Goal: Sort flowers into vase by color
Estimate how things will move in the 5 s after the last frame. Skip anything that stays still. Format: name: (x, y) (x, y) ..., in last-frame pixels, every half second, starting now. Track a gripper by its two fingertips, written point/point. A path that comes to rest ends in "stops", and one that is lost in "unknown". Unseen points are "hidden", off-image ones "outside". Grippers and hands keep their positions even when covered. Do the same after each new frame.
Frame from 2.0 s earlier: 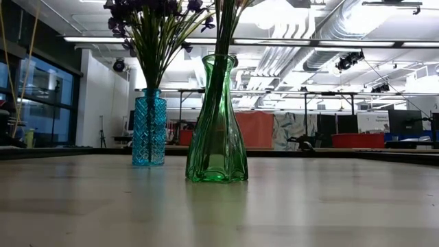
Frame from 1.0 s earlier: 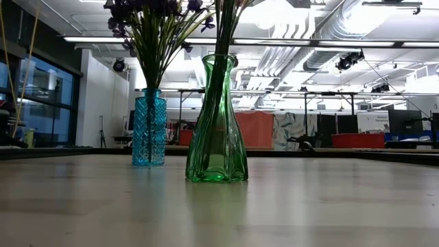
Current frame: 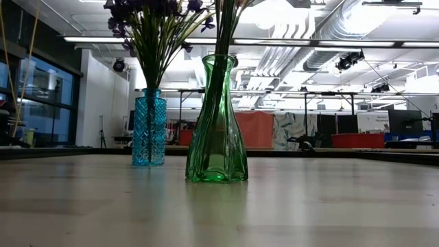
pink flower bunch with dark stems: hidden hidden hidden (185, 17) (191, 18) (200, 20) (206, 24) (207, 32) (209, 40) (208, 48) (207, 55)

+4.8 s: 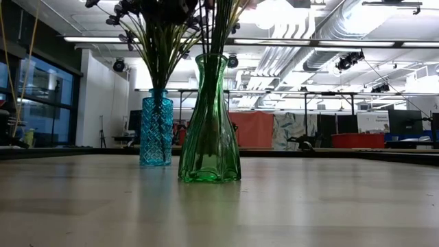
purple flower bunch: (160, 43) (159, 43) (154, 44) (150, 45) stops
robot's left gripper: outside outside (135, 7)/outside outside outside outside (106, 45)/(106, 45) stops
robot's right gripper: outside outside outside outside outside outside (311, 3)/(311, 3) (336, 42)/(335, 42) (341, 60)/(341, 60) (362, 37)/(362, 37) (363, 55)/(363, 55)

